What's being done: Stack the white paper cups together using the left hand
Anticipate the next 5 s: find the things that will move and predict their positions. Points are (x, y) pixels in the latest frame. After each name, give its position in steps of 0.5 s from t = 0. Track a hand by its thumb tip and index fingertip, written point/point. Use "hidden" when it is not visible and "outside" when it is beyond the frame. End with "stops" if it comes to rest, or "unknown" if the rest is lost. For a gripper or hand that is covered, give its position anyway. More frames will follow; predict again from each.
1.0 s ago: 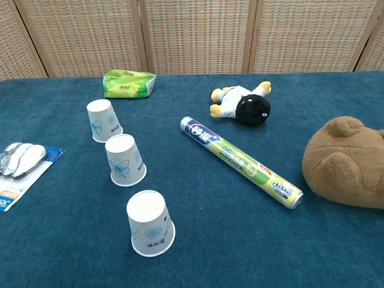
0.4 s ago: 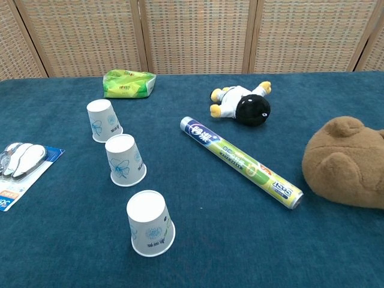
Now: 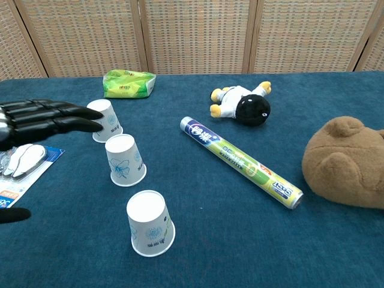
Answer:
white paper cup: (151, 224) (151, 224) (156, 217) (124, 136) (105, 113) (112, 128) (124, 156) stops
five-fingered robot hand: (29, 214)/(101, 128) (114, 227)/(173, 178) (139, 221)/(171, 191) (107, 141)/(135, 107) (90, 116)/(112, 86) (98, 131)/(119, 103) (93, 118)/(132, 52) (71, 88)/(98, 31) (87, 118)/(107, 73) (100, 127)/(115, 100) (107, 121)/(115, 102)

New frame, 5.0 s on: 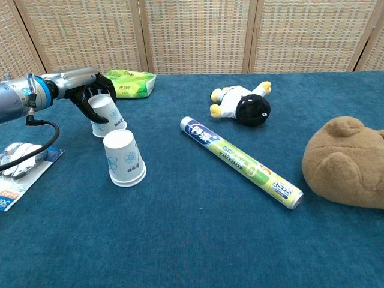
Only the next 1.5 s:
white paper cup: (107, 116) (100, 84) (93, 104) (103, 115)
five-fingered robot hand: (107, 121)/(115, 102) (99, 89)/(111, 67) (89, 110)/(107, 86) (97, 123)/(117, 98)

